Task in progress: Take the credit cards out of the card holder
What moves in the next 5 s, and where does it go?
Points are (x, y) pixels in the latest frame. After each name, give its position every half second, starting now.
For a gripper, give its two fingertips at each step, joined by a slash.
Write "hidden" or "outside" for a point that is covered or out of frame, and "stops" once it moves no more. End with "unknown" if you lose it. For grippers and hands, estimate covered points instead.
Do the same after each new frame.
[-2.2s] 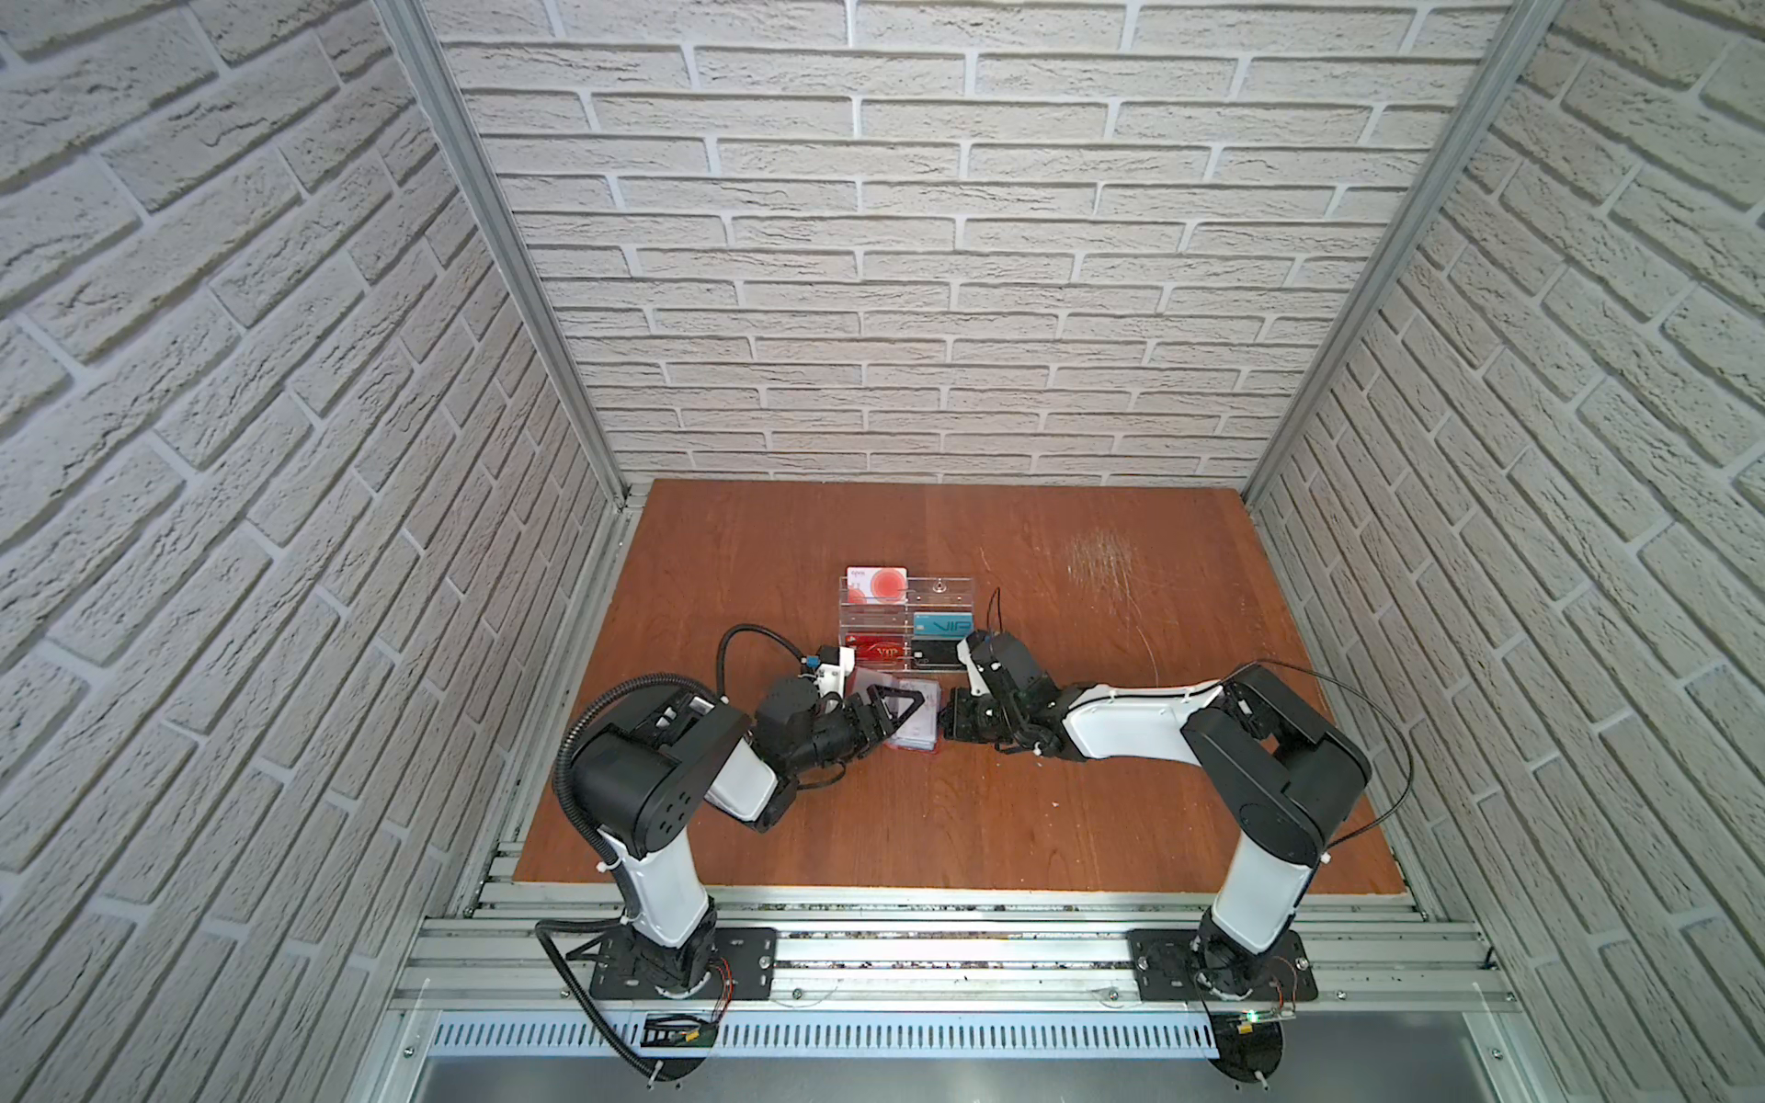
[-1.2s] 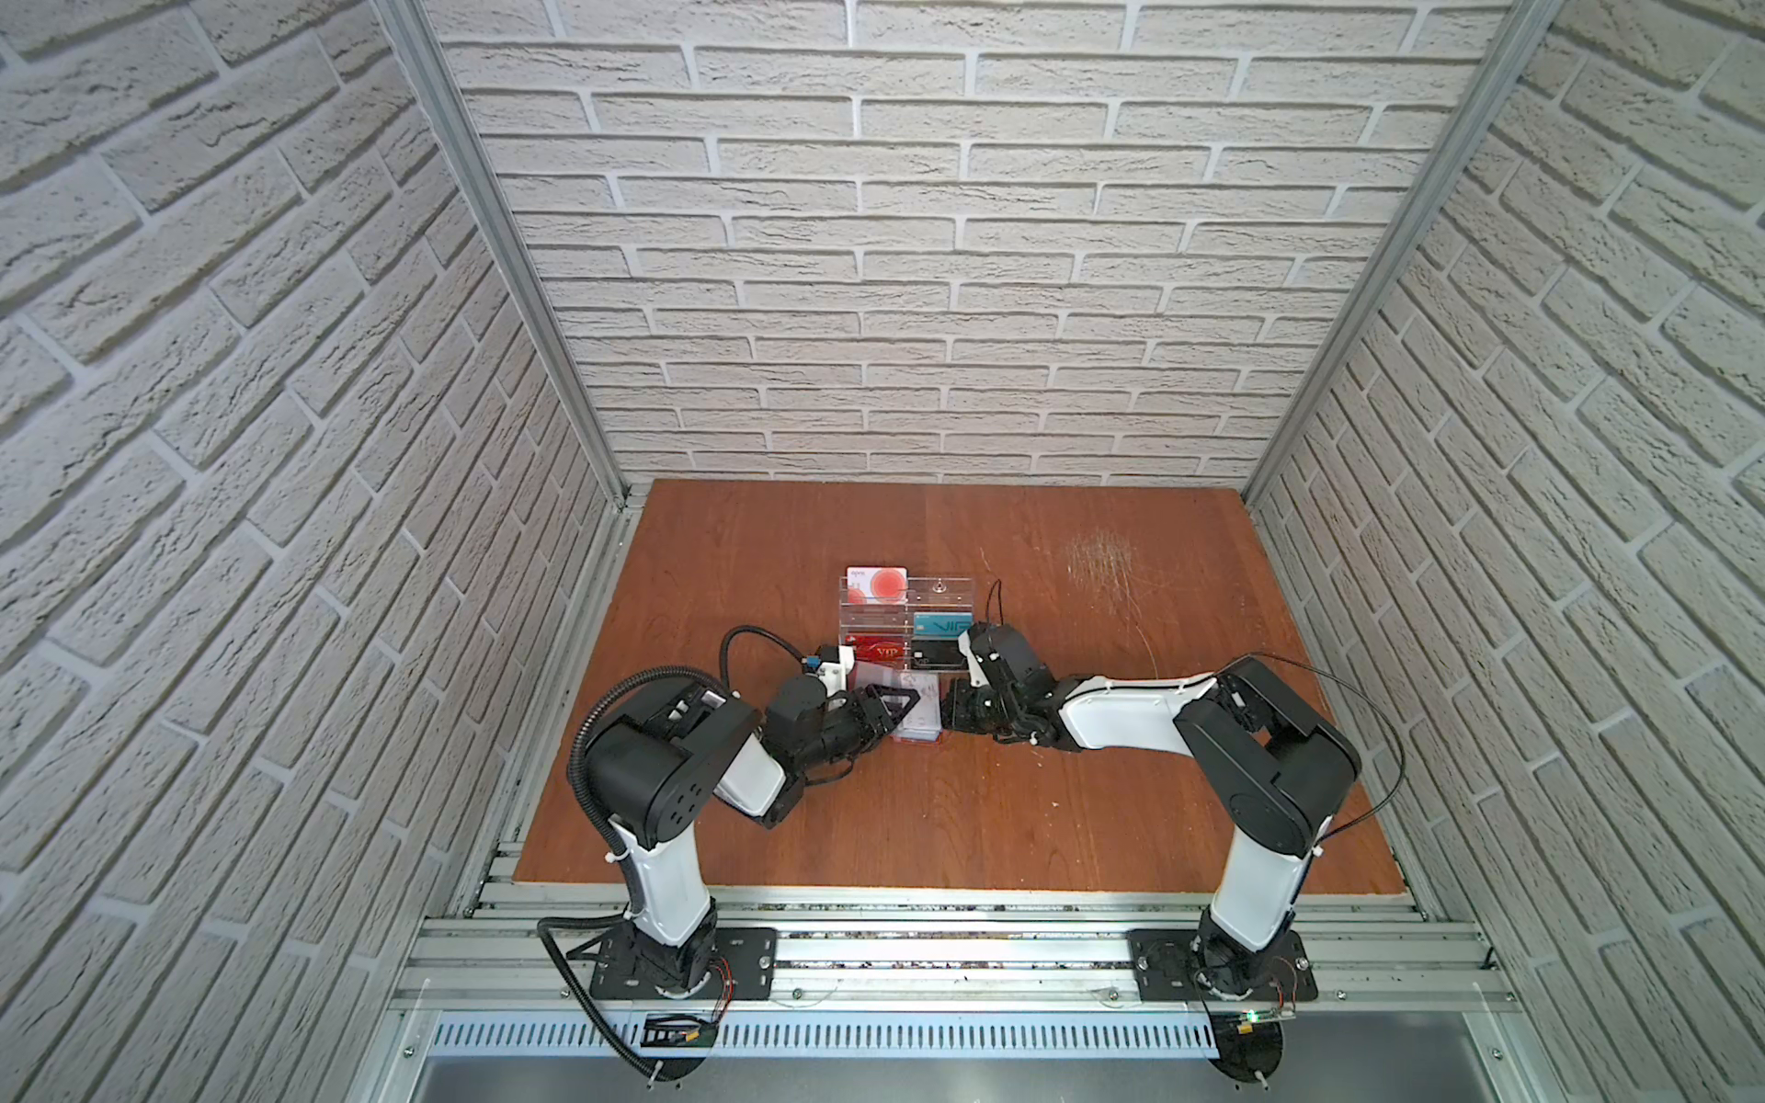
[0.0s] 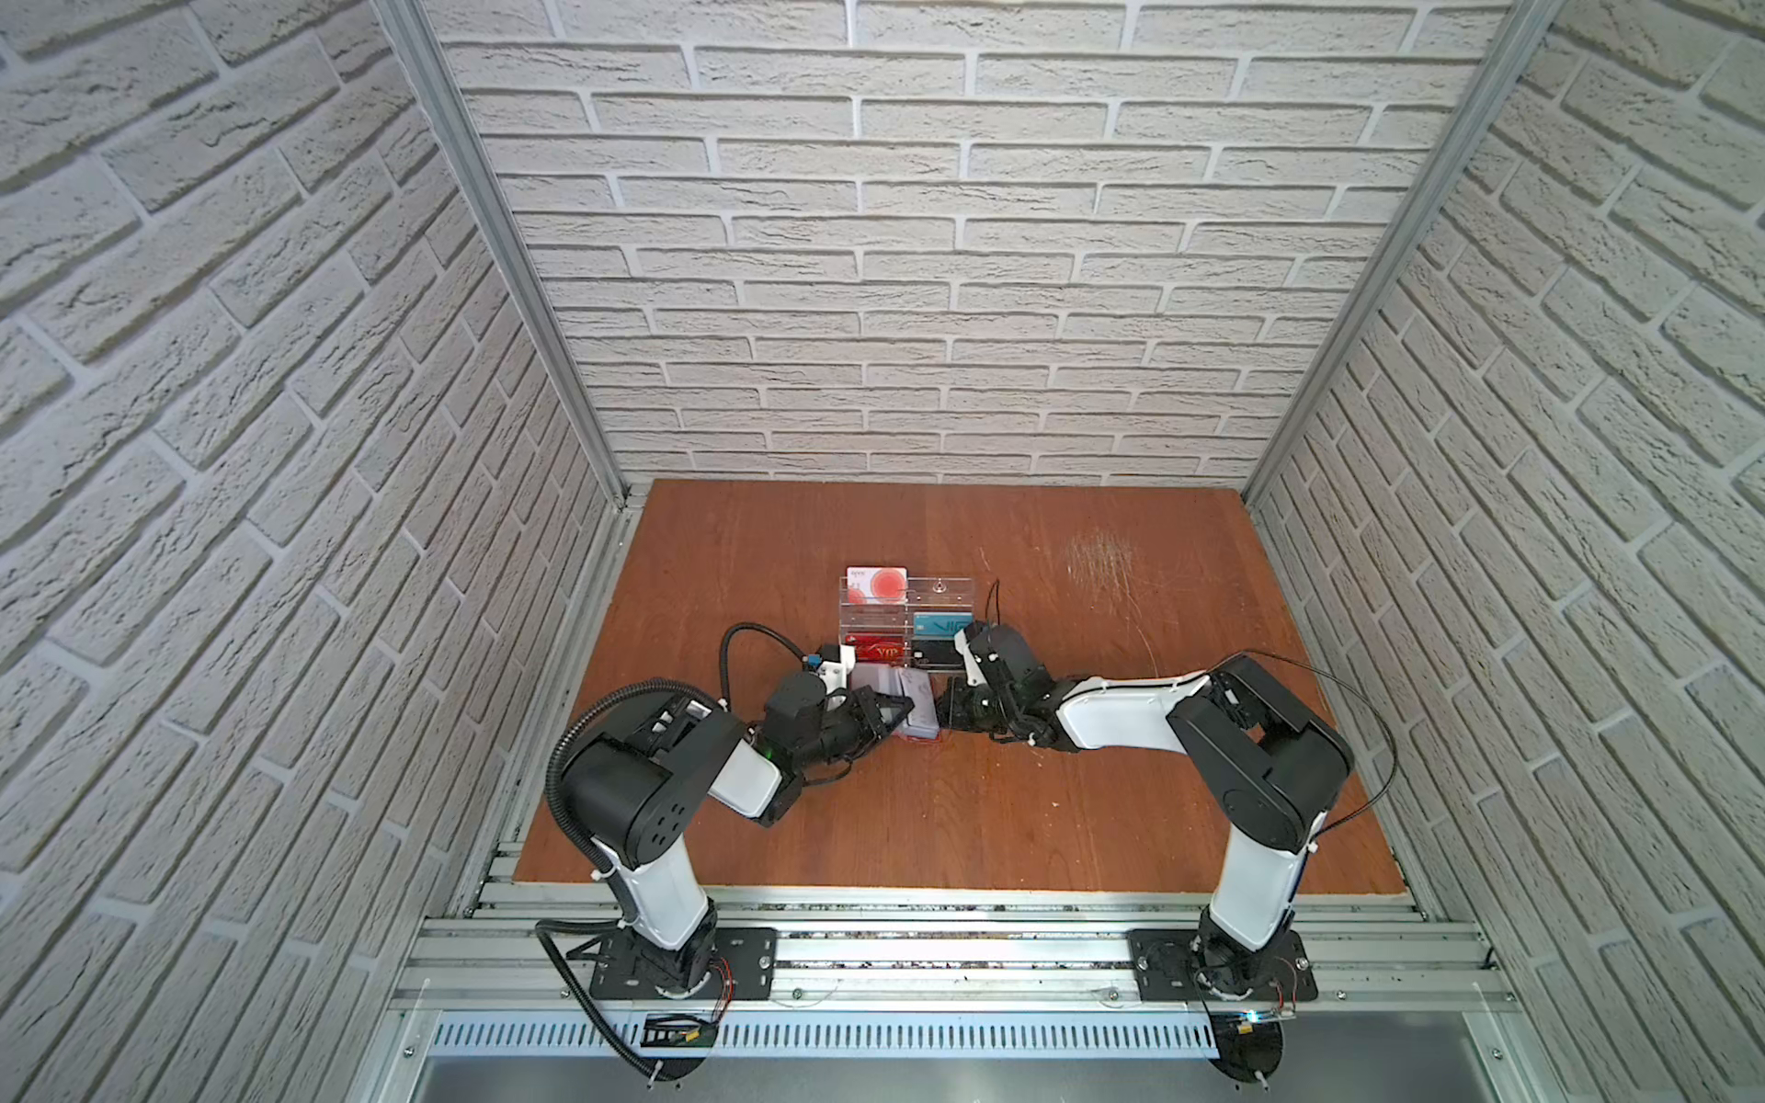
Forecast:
white patterned credit card: (910, 703) (905, 703) (893, 708) (881, 711) (873, 711) (862, 707) (850, 698) (838, 667) (860, 604) (868, 590) (876, 576)
robot's left gripper: (912, 707)/(914, 705) (907, 708)/(907, 708) (885, 716)/(886, 715) (868, 721)/(869, 721) (860, 720)/(861, 719) (849, 723)/(850, 723) (838, 709)/(839, 708) (829, 679)/(829, 679) (850, 614)/(851, 614) (843, 578)/(844, 579) (844, 557)/(844, 558)
robot's right gripper: (931, 709)/(933, 710) (929, 709)/(931, 709) (922, 709)/(923, 709) (921, 709)/(922, 710) (921, 709)/(922, 710) (922, 709)/(923, 710) (925, 713)/(927, 714) (932, 720)/(941, 722) (930, 696)/(982, 697) (943, 663)/(1001, 659) (946, 647)/(1004, 644)

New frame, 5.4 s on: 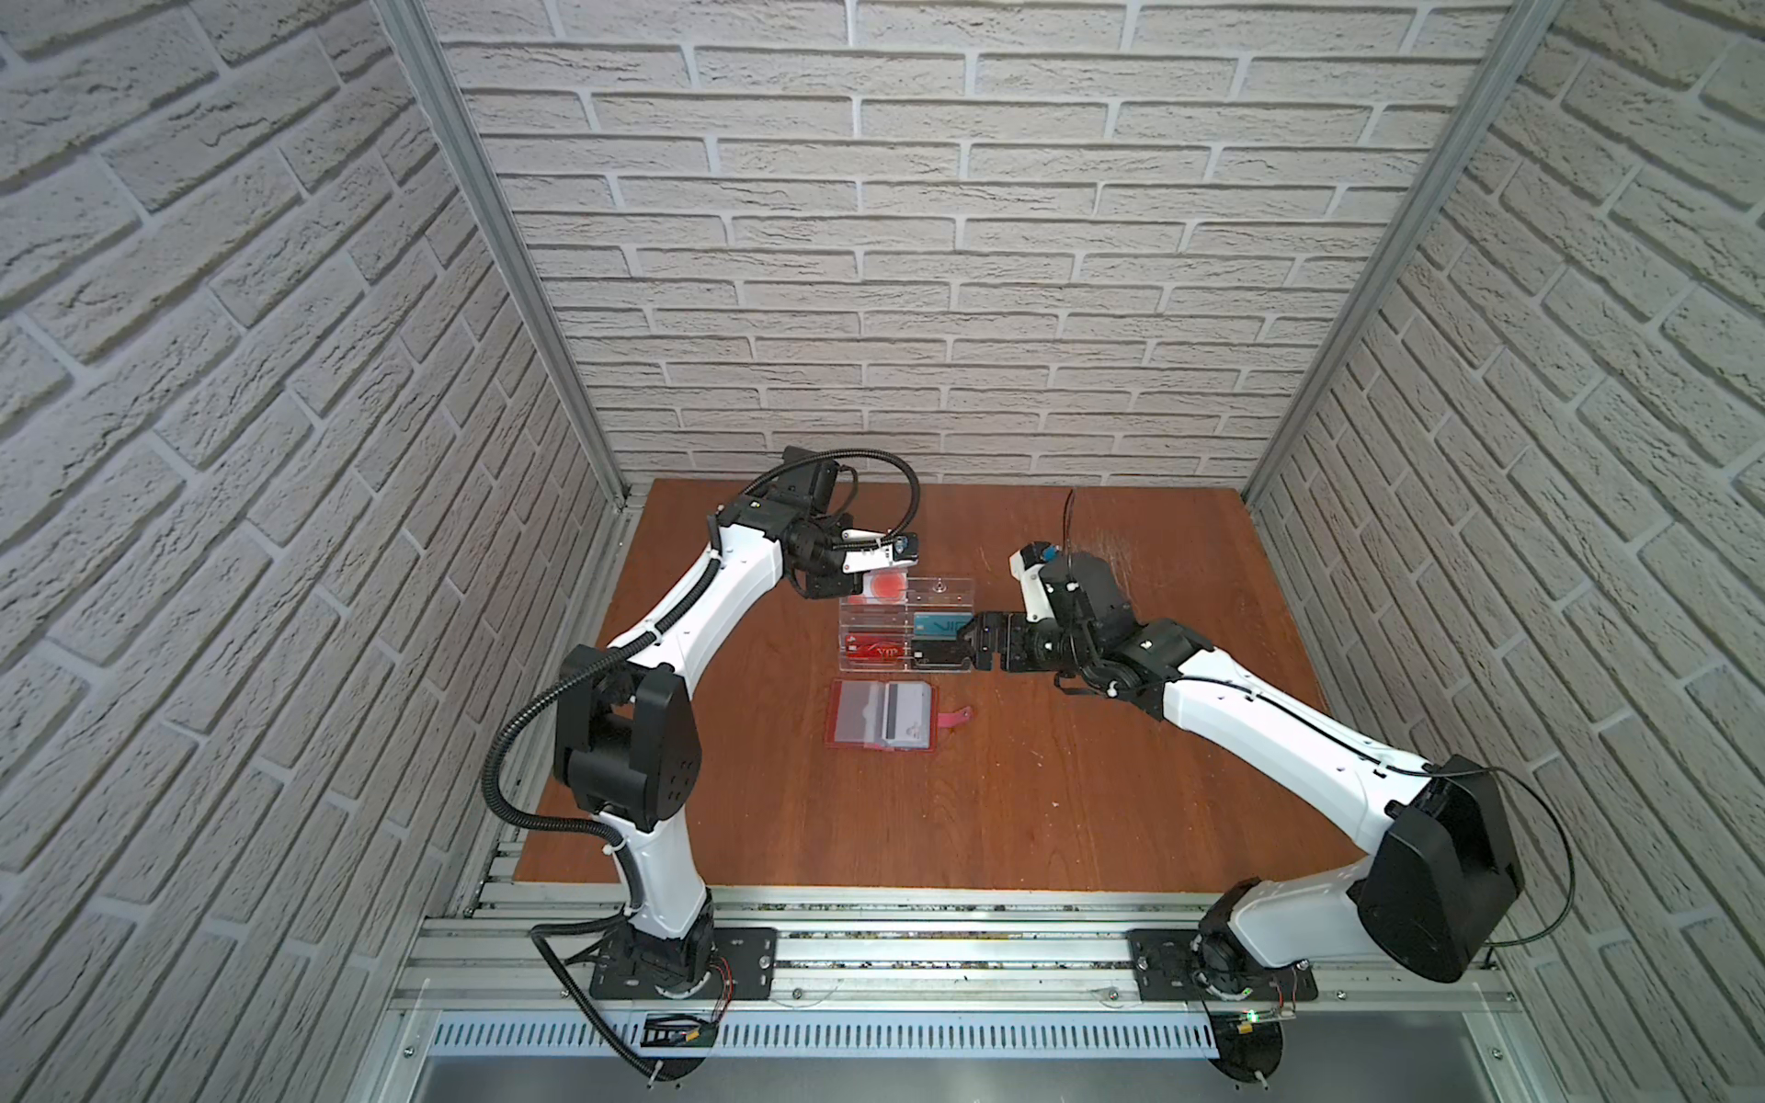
white patterned credit card: (882, 565) (895, 567) (921, 573) (942, 579) stops
robot's left gripper: (867, 568)/(867, 569) (881, 570)/(881, 571) (919, 575)/(919, 576) (946, 575)/(946, 576) (942, 573)/(942, 574) (934, 575)/(934, 577) (931, 580)/(931, 582) (928, 584)/(928, 585) (931, 580)/(931, 587) stops
robot's right gripper: (961, 634)/(1019, 635) (965, 631)/(1021, 636) (997, 634)/(1052, 644) stops

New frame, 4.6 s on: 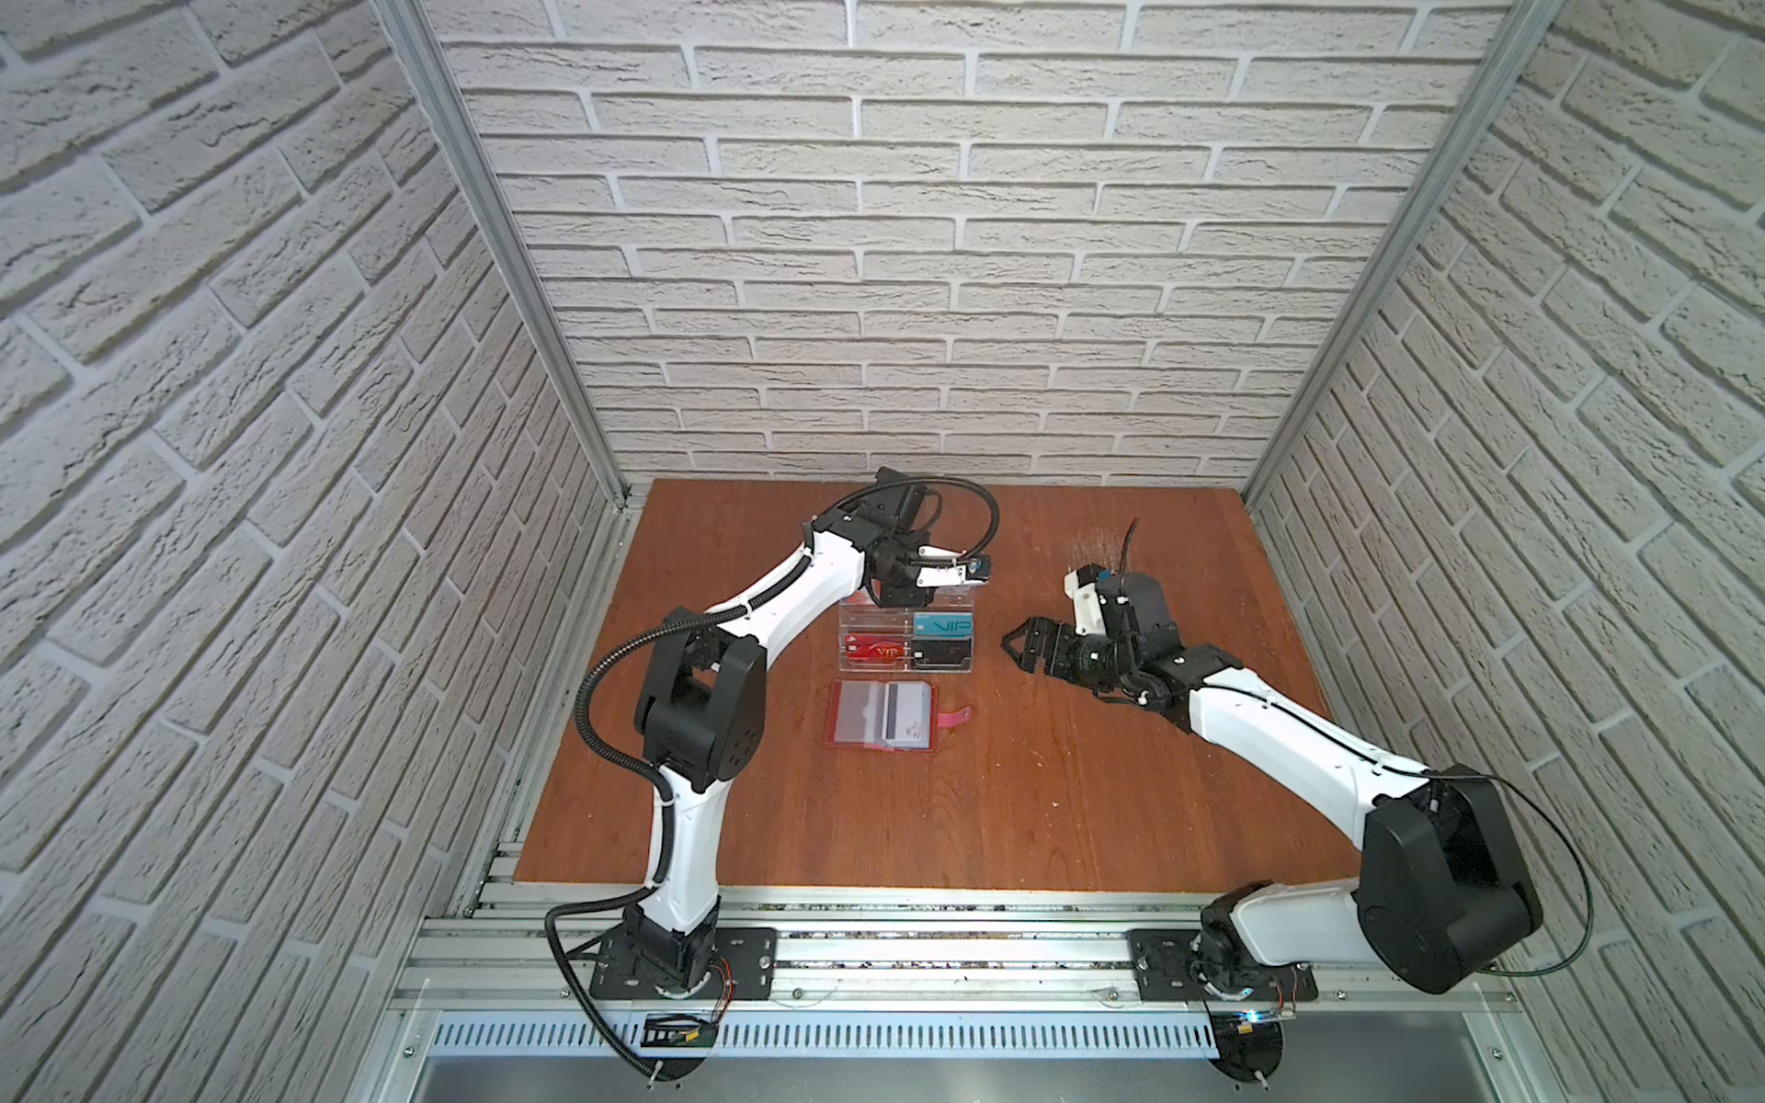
robot's left gripper: (938, 577)/(938, 586) (938, 569)/(938, 595) (937, 552)/(939, 601) (938, 559)/(942, 607) (938, 560)/(945, 608) (942, 554)/(953, 602) (944, 562)/(957, 608) (943, 568)/(957, 615) (935, 526)/(964, 588) (887, 568)/(932, 621) (833, 653)/(894, 678)
robot's right gripper: (1005, 641)/(1056, 657) (1006, 642)/(1056, 658) (1006, 644)/(1057, 659) (1007, 633)/(1059, 651) (993, 589)/(1042, 614) (1000, 592)/(1048, 619) (1003, 593)/(1051, 620) (1001, 595)/(1048, 623) (1001, 597)/(1047, 626) (969, 643)/(1021, 662) (922, 709)/(979, 714)

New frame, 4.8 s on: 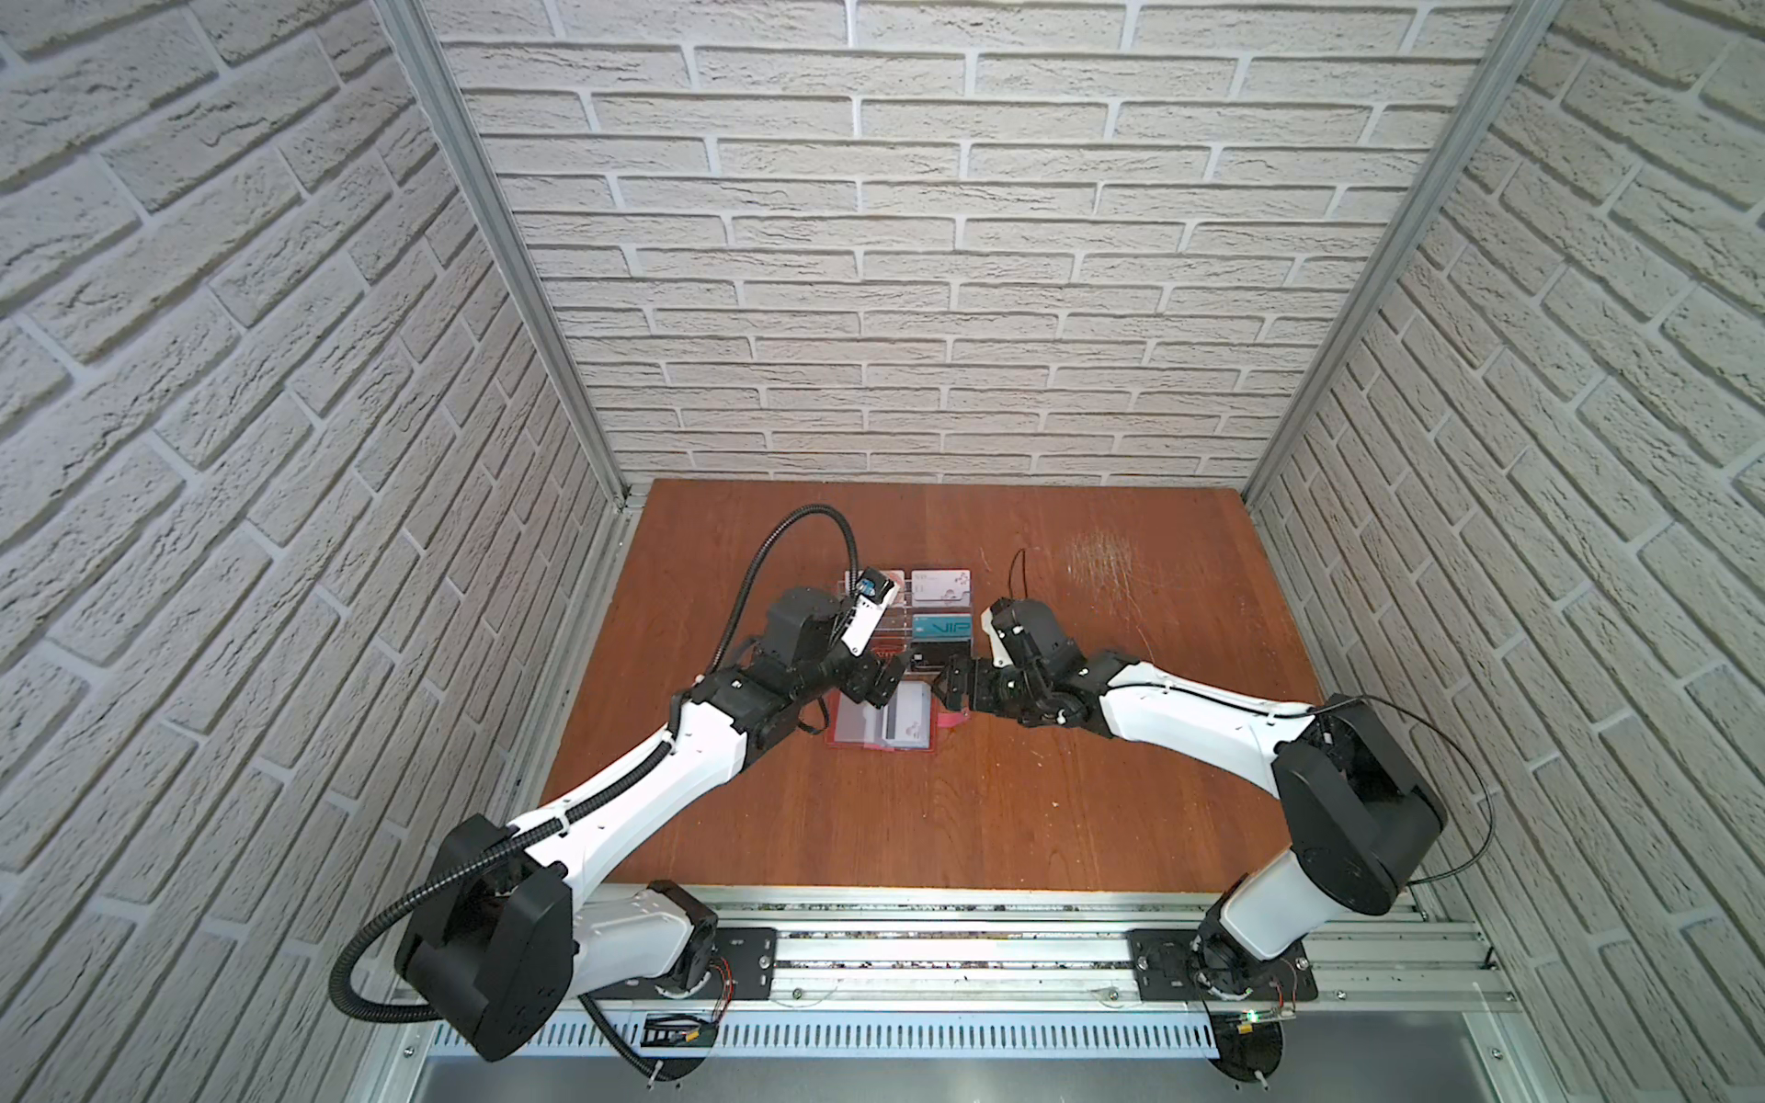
robot's left gripper: (854, 614)/(909, 654) (806, 713)/(866, 707) (816, 725)/(857, 689) (835, 733)/(871, 692) (841, 733)/(876, 691) (845, 718)/(879, 676) (843, 728)/(876, 685) stops
robot's right gripper: (935, 686)/(991, 695) (905, 717)/(958, 722) (894, 714)/(939, 720) (901, 719)/(929, 723) (904, 719)/(925, 722) (902, 700)/(922, 703) (899, 711)/(916, 714) stops

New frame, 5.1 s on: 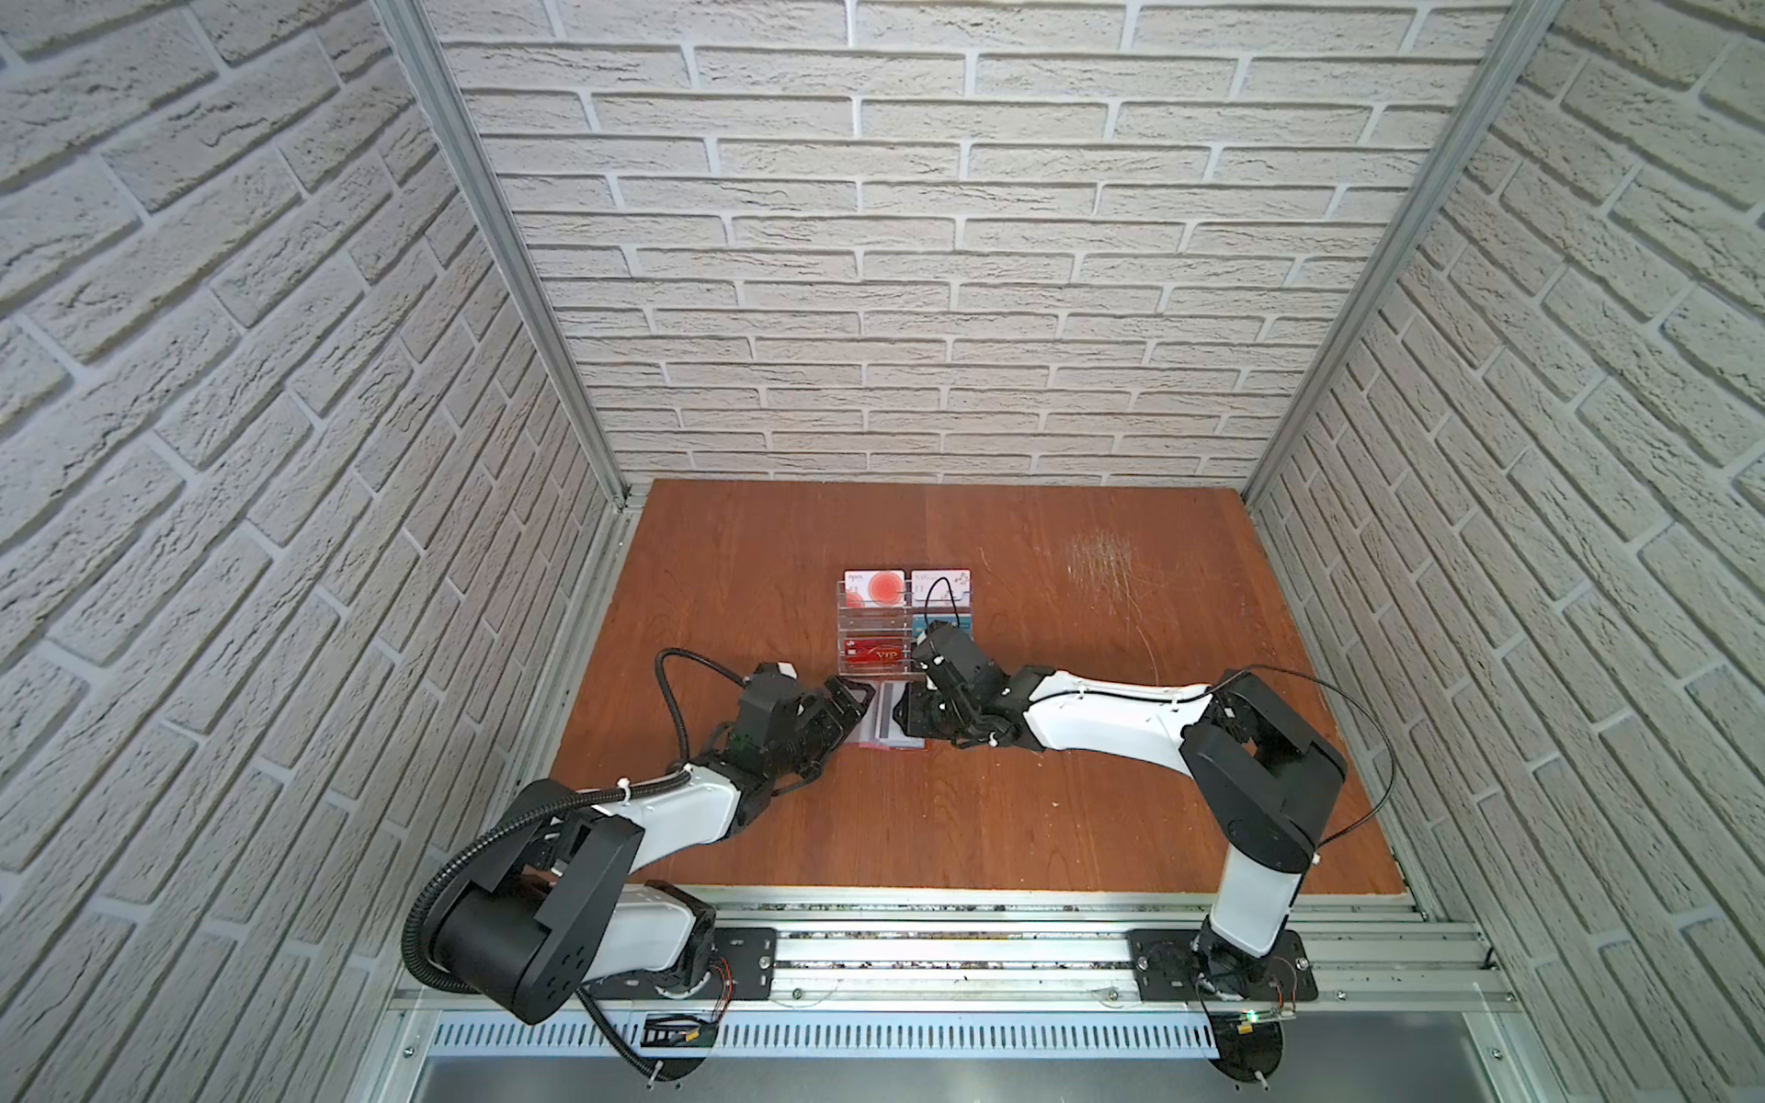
robot's left gripper: (837, 733)/(869, 690) (837, 734)/(868, 691) (837, 735)/(867, 692) (837, 735)/(867, 692) (836, 735)/(866, 692) (832, 738)/(861, 694) (831, 738)/(859, 694) (829, 741)/(857, 695) (828, 702)/(854, 654) (829, 715)/(854, 666) (827, 720)/(852, 672)

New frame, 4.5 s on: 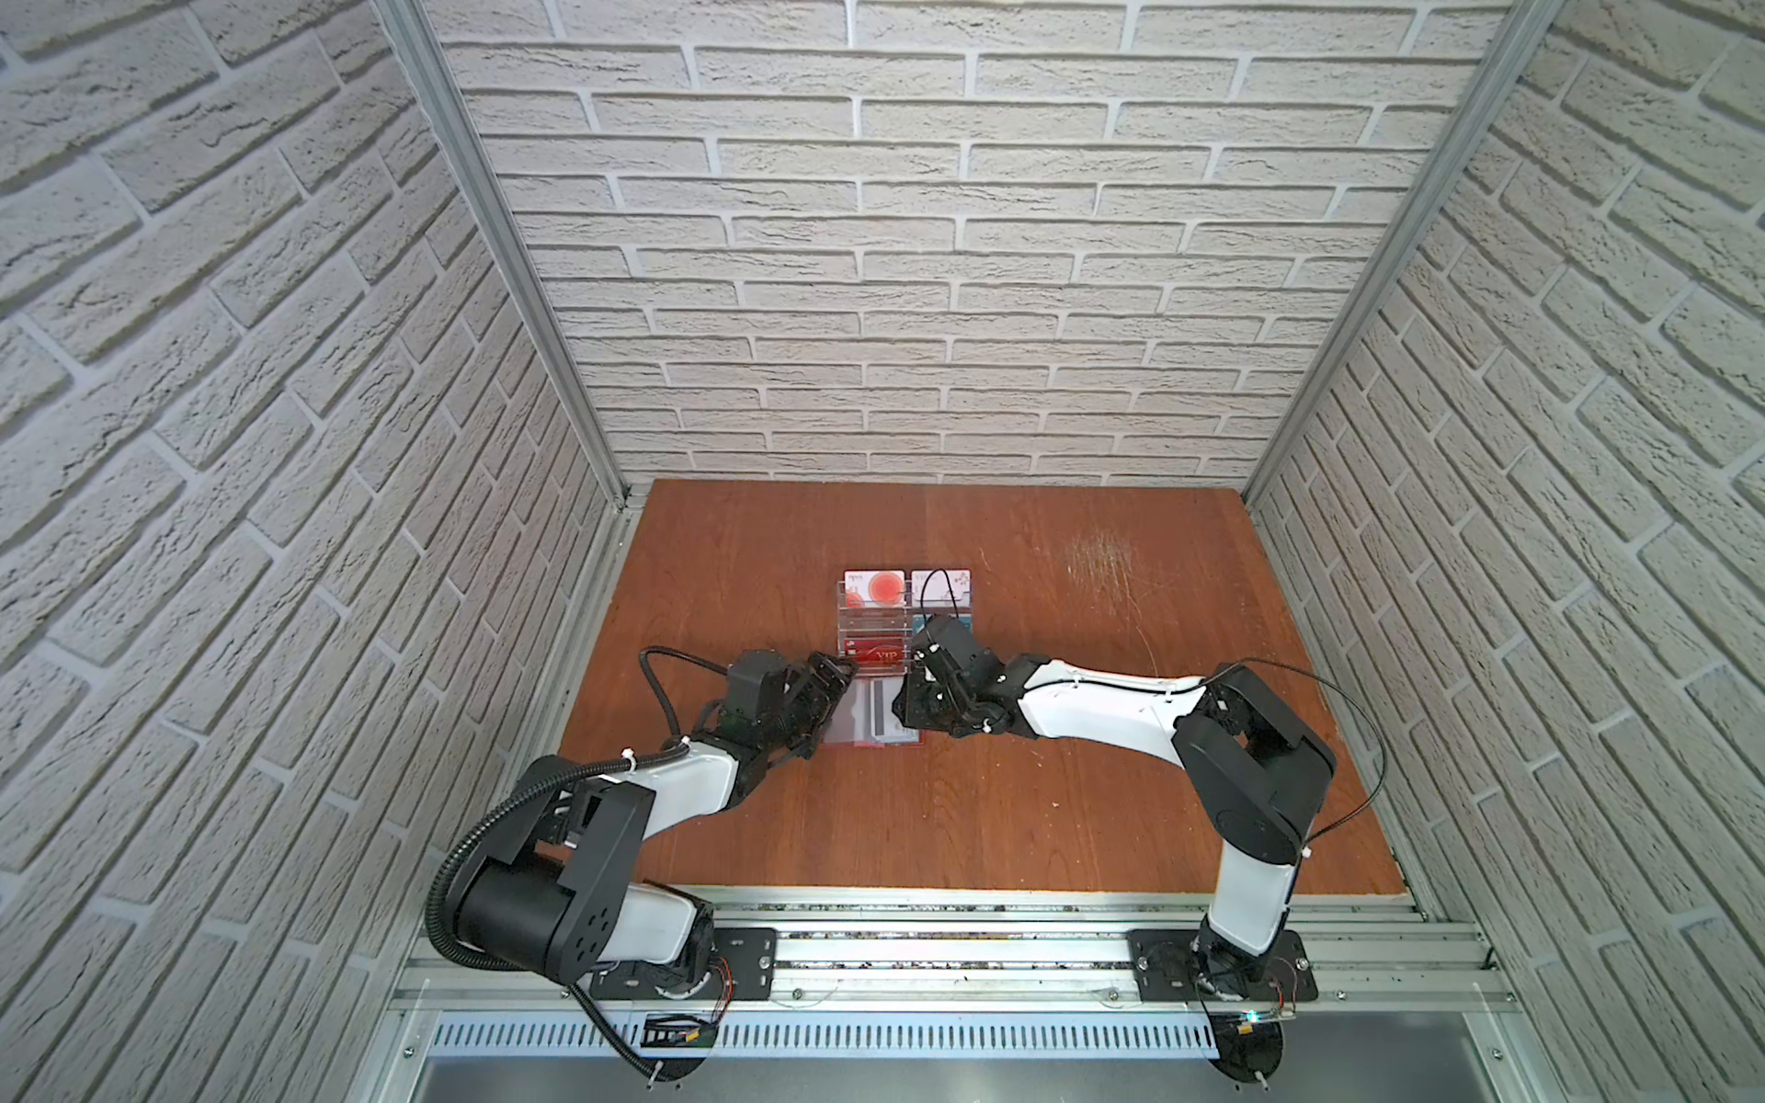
robot's left gripper: (829, 715)/(854, 666) (827, 720)/(852, 672) (827, 721)/(851, 674) (826, 722)/(850, 675) (826, 723)/(849, 676) (826, 724)/(849, 677) (826, 724)/(849, 677) (826, 725)/(848, 678) (820, 729)/(842, 680) (802, 735)/(823, 684) (799, 740)/(820, 688)
robot's right gripper: (893, 707)/(912, 709) (891, 712)/(910, 714) (890, 713)/(910, 715) (882, 713)/(906, 716) (879, 712)/(899, 716) (883, 713)/(897, 716) (880, 711)/(891, 714) (873, 722)/(879, 723) (861, 716)/(867, 717) (848, 719)/(859, 721) (838, 717)/(860, 720)

